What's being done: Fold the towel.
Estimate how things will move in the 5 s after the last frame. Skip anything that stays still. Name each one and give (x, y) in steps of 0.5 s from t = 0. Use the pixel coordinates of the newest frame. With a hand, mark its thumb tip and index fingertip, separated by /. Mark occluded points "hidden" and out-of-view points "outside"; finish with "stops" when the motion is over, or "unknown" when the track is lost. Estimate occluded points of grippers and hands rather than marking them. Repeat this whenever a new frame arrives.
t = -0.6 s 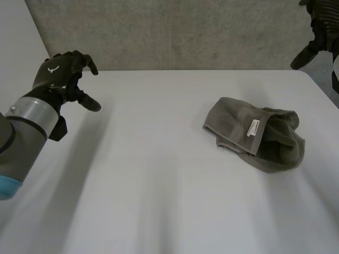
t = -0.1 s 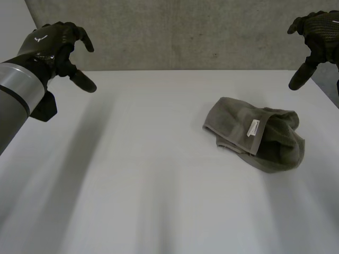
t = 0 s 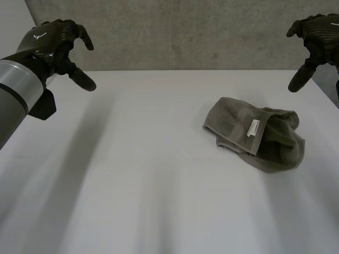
gray towel: (256, 134) (254, 134) (252, 134) (204, 157) (184, 172) (185, 169) (185, 169) (184, 158) (185, 145) (190, 146) (195, 148)
left robot hand: (93, 87)/(91, 49) (94, 89)/(93, 49) (96, 90)/(95, 49) (81, 79)/(76, 36) (106, 108)/(105, 69) (156, 154)/(163, 121) (165, 152)/(177, 128) (156, 131)/(164, 116) (134, 110)/(140, 100) (112, 127)/(117, 118) (90, 143)/(95, 135)
right robot hand: (292, 89)/(288, 35) (264, 96)/(258, 59) (236, 103)/(228, 83) (122, 155)/(109, 142) (157, 175)/(139, 152) (241, 166)/(222, 130) (232, 160)/(212, 124) (229, 129)/(213, 103) (238, 110)/(227, 93) (251, 136)/(237, 112) (262, 160)/(247, 130)

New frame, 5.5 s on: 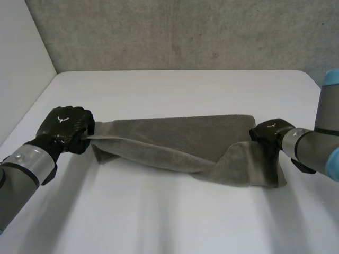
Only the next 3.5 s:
gray towel: (194, 148) (162, 61) (166, 62) (169, 82) (173, 109) (179, 122) (181, 132) (181, 137)
left robot hand: (86, 142)/(91, 133) (19, 22)/(21, 12) outside (89, 97)/(96, 86) (74, 101)/(79, 91) (71, 106)/(74, 98) (93, 110)/(96, 94) (100, 113)/(103, 83)
right robot hand: (265, 150)/(253, 139) outside outside (254, 105)/(248, 98) (283, 104)/(274, 93) (298, 105)/(288, 90) (277, 107)/(267, 84) (275, 107)/(266, 70)

